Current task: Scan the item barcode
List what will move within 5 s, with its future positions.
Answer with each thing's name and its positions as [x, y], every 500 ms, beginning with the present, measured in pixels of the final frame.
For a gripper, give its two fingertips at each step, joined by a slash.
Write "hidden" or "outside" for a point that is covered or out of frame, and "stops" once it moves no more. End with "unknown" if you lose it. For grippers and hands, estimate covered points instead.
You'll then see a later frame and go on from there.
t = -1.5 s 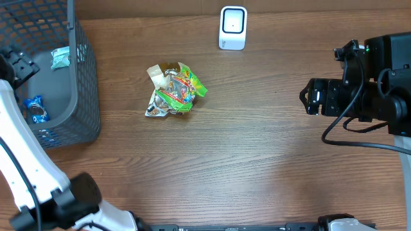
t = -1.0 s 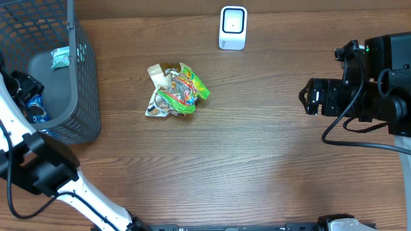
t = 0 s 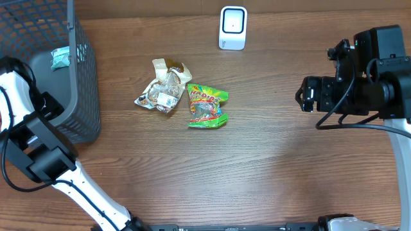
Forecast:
blue Oreo pack: hidden hidden hidden [32, 39] [92, 56] [153, 74] [184, 88] [182, 97] stops
beige and brown snack bag: [164, 87] [164, 87] [164, 87] [164, 87] [164, 87] [164, 87] [165, 84] [164, 78] [162, 75] stops
robot's left gripper: [40, 131]/[59, 119] [50, 126]/[51, 126] [54, 106]/[55, 106] [36, 42]/[36, 42] [104, 23]/[105, 22] [173, 68]/[173, 68] [184, 93]/[191, 92] [184, 56]/[197, 56] [70, 7]/outside outside/[5, 0] [28, 50]/[49, 34]

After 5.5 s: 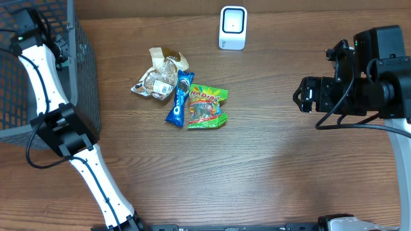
light teal packet: [64, 57] [66, 57] hidden hidden hidden [69, 65] [69, 65] hidden hidden hidden [69, 31]
robot's left gripper: [51, 66]/[73, 50] [51, 59]/[71, 44] [60, 66]/[80, 52] [73, 61]/[73, 61] [82, 70]/[82, 70] [66, 51]/[66, 51] [63, 68]/[77, 52] [70, 78]/[80, 63] [75, 73]/[75, 73] [53, 50]/[53, 50] [72, 24]/[72, 24]

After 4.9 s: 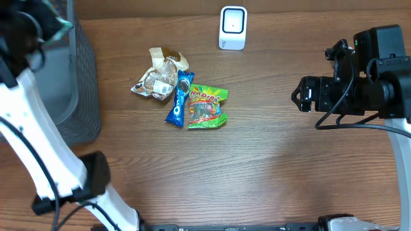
light teal packet: [55, 23] [126, 63] [179, 96] [194, 110] [196, 124] [199, 131] [202, 137] [202, 137] [202, 137] [205, 134] [212, 129]
robot's left gripper: [51, 20]/[51, 20] [139, 51]/[140, 51] [184, 98]/[184, 98] [193, 111]/[201, 111] [184, 77]/[200, 79] [129, 64]/[156, 65] [118, 68]/[152, 64] [128, 69]/[160, 65] [127, 69]/[162, 65] stops
robot's right gripper: [295, 104]/[330, 104] [294, 101]/[329, 101] [294, 99]/[329, 99] [294, 99]/[329, 98] [293, 92]/[326, 91] [263, 87]/[291, 89] [231, 113]/[259, 114] [212, 128]/[237, 133] [203, 157]/[217, 160] [208, 151]/[220, 155] [228, 139]/[241, 146]

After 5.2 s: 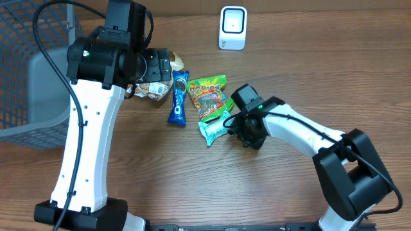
light teal packet: [217, 127] [217, 127] [216, 131] [226, 142] [231, 141] [233, 142] [236, 140] hidden [229, 112] [224, 115] [224, 120]
robot's right gripper: [234, 138]/[250, 146] [214, 125]/[231, 135] [215, 129]/[228, 139] [223, 145]/[239, 147] [231, 144]/[251, 142] [229, 160]/[246, 158] [238, 155]/[244, 154] [243, 134]/[249, 132] [241, 137]/[244, 133] [237, 140]/[240, 136] [237, 143]/[240, 140]

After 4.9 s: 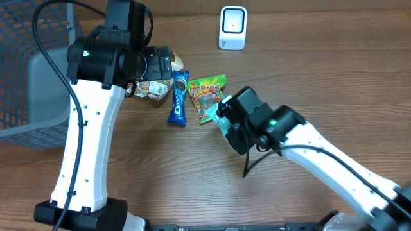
light teal packet: [223, 119] [229, 125] [243, 128] [243, 128] [244, 128] [244, 128] [241, 133] [244, 135] [262, 121] [284, 103] [268, 107]
robot's right gripper: [237, 141]/[239, 139] [242, 143]/[245, 141] [243, 143]/[256, 139] [254, 117]/[271, 119] [248, 129]/[257, 131] [249, 134]/[255, 135] [244, 142]/[249, 143] [248, 144]/[248, 144] [286, 113]/[286, 113] [291, 112]/[291, 112] [266, 123]/[275, 117]

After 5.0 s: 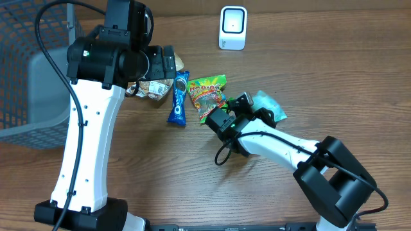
light teal packet: [268, 107] [272, 100] [271, 100] [268, 100] [264, 97] [260, 89] [256, 56] [255, 13] [247, 18] [240, 24] [234, 25]
robot's right gripper: [266, 123]/[275, 117] [250, 129]/[274, 125] [275, 109]/[289, 123] [274, 108]/[283, 123] [272, 107]/[280, 115] [267, 106]/[267, 107] [270, 61]/[271, 61] [264, 25]/[265, 25] [252, 22]/[253, 21] [243, 30]/[244, 30] [239, 26]/[239, 25]

